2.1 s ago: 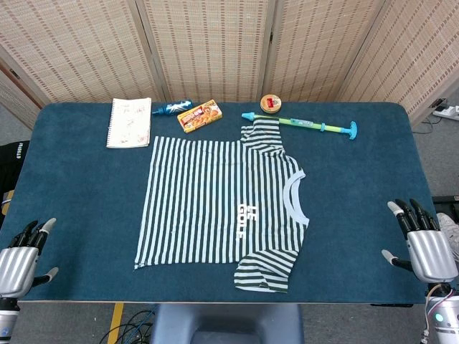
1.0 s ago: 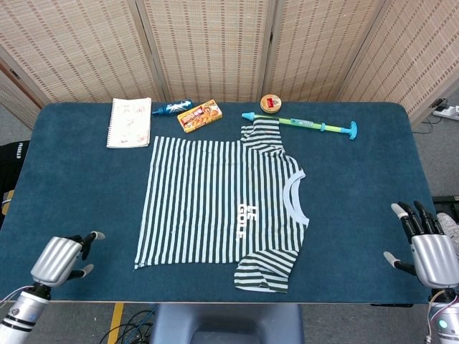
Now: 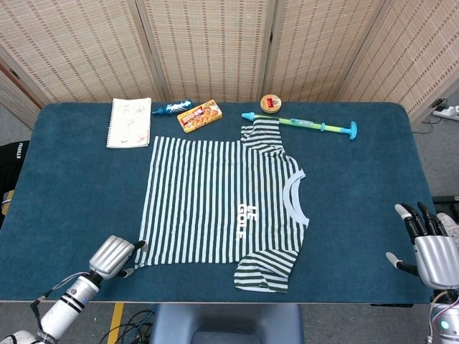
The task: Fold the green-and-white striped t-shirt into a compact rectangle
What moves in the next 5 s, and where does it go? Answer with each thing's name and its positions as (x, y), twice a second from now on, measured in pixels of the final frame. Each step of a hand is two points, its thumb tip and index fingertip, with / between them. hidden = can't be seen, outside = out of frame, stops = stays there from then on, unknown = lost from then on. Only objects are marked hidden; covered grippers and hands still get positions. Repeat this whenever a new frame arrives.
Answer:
green-and-white striped t-shirt: (223, 204) (223, 204) (223, 204) (224, 204) (224, 204) (224, 204) (224, 204) (224, 203) (224, 203) (223, 204) (221, 216)
left robot hand: (132, 270)/(146, 249) (138, 270)/(152, 248) (142, 263)/(155, 242) (150, 253)/(158, 243) (151, 252)/(157, 244) (149, 253)/(156, 245) (149, 253)/(156, 245) (150, 252)/(156, 245) (148, 252)/(153, 244) (144, 253)/(150, 244) (137, 268)/(144, 259)
right robot hand: (388, 254)/(397, 206) (392, 255)/(402, 207) (394, 256)/(405, 208) (391, 256)/(400, 208) (363, 254)/(362, 212) (320, 258)/(312, 231) (303, 266)/(294, 249) (292, 267)/(282, 250) (286, 266)/(276, 251) (287, 268)/(278, 256) (287, 280)/(277, 270)

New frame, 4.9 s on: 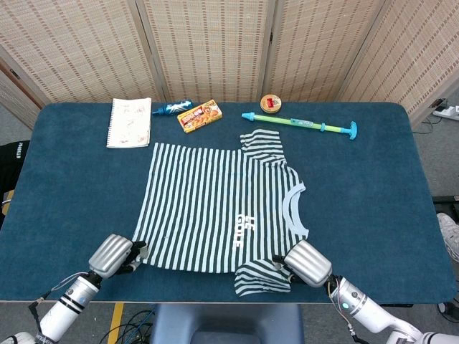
green-and-white striped t-shirt: (222, 212) (220, 231) (222, 248) (223, 256) (221, 262) (221, 263) (223, 249) (224, 241) (224, 237) (224, 233) (224, 230)
left robot hand: (138, 264)/(145, 254) (132, 286)/(141, 277) (130, 307)/(142, 297) (127, 319)/(138, 310) (123, 327)/(133, 318) (123, 321)/(132, 313) (130, 284)/(138, 276) (140, 258)/(148, 250) (147, 240)/(153, 232) (148, 228)/(154, 221) (149, 221)/(155, 213)
right robot hand: (287, 277)/(277, 266) (290, 294)/(280, 287) (294, 317)/(283, 310) (301, 324)/(289, 316) (305, 329)/(293, 321) (305, 324)/(294, 316) (299, 294)/(288, 286) (293, 270)/(283, 261) (286, 252)/(276, 243) (285, 241)/(275, 232) (286, 234)/(277, 225)

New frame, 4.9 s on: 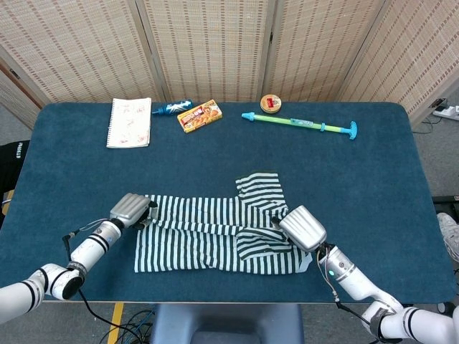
left robot hand: (149, 222)/(155, 214) (151, 215)/(156, 207) (150, 210)/(155, 202) (147, 209)/(158, 178) (147, 209)/(156, 173) (148, 210)/(155, 173) (143, 208)/(149, 172) (137, 209)/(143, 172) (133, 212)/(138, 174) stops
right robot hand: (285, 235)/(276, 226) (287, 229)/(278, 220) (286, 225)/(277, 215) (285, 221)/(276, 211) (285, 214)/(276, 204) (287, 209)/(279, 196) (289, 210)/(276, 182) (292, 223)/(276, 195) (294, 239)/(278, 219) stops

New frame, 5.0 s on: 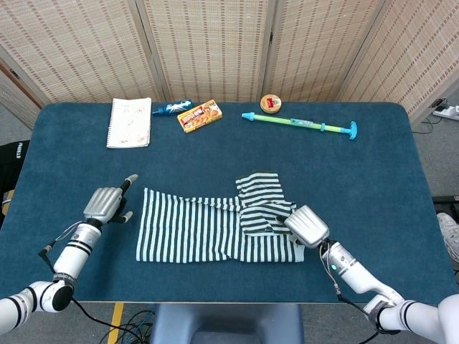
left robot hand: (131, 213)/(136, 176) (131, 214)/(136, 177) (131, 214)/(136, 177) (132, 215)/(137, 178) (132, 215)/(137, 179) (131, 214)/(136, 177) (127, 216)/(133, 178) (123, 218)/(129, 180) (124, 219)/(129, 181) (123, 221)/(128, 183) (122, 223)/(126, 185)
right robot hand: (290, 238)/(278, 220) (289, 235)/(278, 220) (288, 234)/(279, 221) (286, 231)/(279, 221) (286, 229)/(280, 220) (286, 219)/(279, 209) (285, 197)/(280, 187) (284, 182)/(279, 172) (278, 176)/(270, 150) (276, 177)/(267, 153) (275, 177)/(267, 161)

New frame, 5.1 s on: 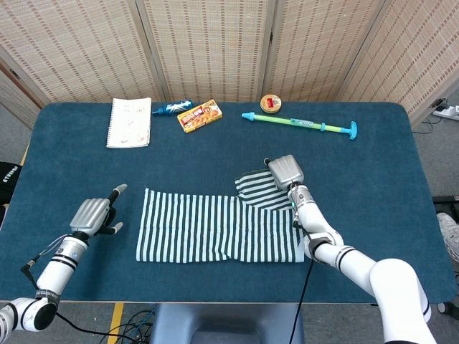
right robot hand: (275, 177)/(267, 162) (274, 178)/(269, 169) (275, 178)/(271, 170) (274, 177)/(268, 166) (273, 177)/(267, 166) (273, 177)/(268, 168) (275, 183)/(269, 174) (280, 197)/(274, 189) (284, 210)/(279, 203) (285, 224)/(278, 215) (287, 230)/(270, 210)

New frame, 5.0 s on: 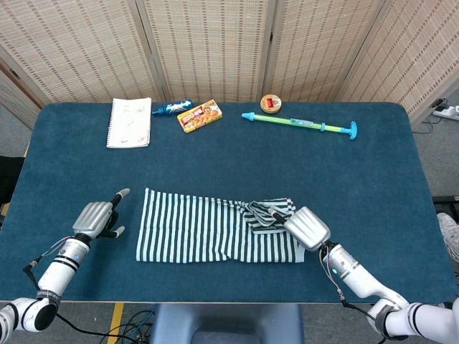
left robot hand: (123, 228)/(128, 190) (122, 228)/(127, 189) (119, 229)/(124, 191) (118, 231)/(123, 193) (116, 229)/(121, 191) (113, 231)/(129, 196) (127, 229)/(146, 205) (140, 229)/(160, 208) (144, 226)/(163, 208) (148, 224)/(164, 211) (155, 221)/(162, 217)
right robot hand: (287, 230)/(270, 210) (280, 217)/(261, 190) (271, 209)/(255, 188) (263, 234)/(252, 224) (274, 229)/(259, 211) (307, 214)/(292, 191) (317, 216)/(306, 194) (323, 215)/(313, 193) (326, 215)/(316, 192) (328, 215)/(320, 192) (329, 216)/(321, 193)

